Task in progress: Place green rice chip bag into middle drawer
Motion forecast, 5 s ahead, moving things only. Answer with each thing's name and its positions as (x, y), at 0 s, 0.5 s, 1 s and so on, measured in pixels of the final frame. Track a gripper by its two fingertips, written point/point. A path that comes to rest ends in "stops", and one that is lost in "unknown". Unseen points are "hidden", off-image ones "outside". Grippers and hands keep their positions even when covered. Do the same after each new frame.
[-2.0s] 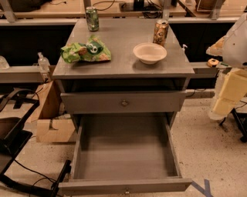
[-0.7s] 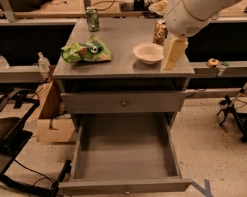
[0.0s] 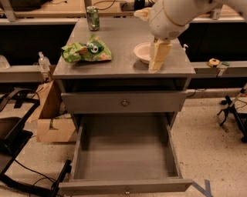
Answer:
green rice chip bag: (86, 51) (86, 51) (86, 51) (86, 51) (86, 51) (85, 51) (84, 50) (83, 50) (83, 50) (85, 35) (89, 20)
robot gripper: (153, 71)/(135, 14) (132, 68)/(110, 22) (115, 68)/(93, 27) (109, 66)/(90, 24) (100, 64)/(83, 27) (88, 64)/(75, 34) (77, 63)/(67, 41) (75, 61)/(68, 42) (74, 59)/(69, 43) (77, 44)/(71, 27) (78, 28)/(73, 8)

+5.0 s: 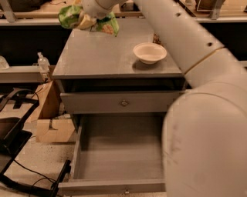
green rice chip bag: (89, 20) (71, 23) (53, 27) (45, 43) (59, 84) (65, 92) (83, 111) (102, 124) (110, 134) (109, 137) (108, 139)
robot gripper: (78, 28)/(73, 8) (55, 27)/(54, 7) (32, 27)/(34, 5) (22, 40)/(29, 19) (40, 82)/(53, 60) (48, 90)/(60, 69) (69, 109)/(80, 91) (90, 122)/(99, 106) (100, 131)/(108, 117) (99, 135)/(107, 121) (98, 136)/(106, 122)

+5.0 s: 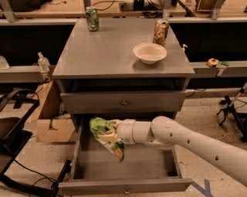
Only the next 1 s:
green rice chip bag: (108, 139) (106, 145) (100, 164)
robot gripper: (98, 136)/(106, 122) (97, 139)/(106, 120) (94, 147)/(108, 114)

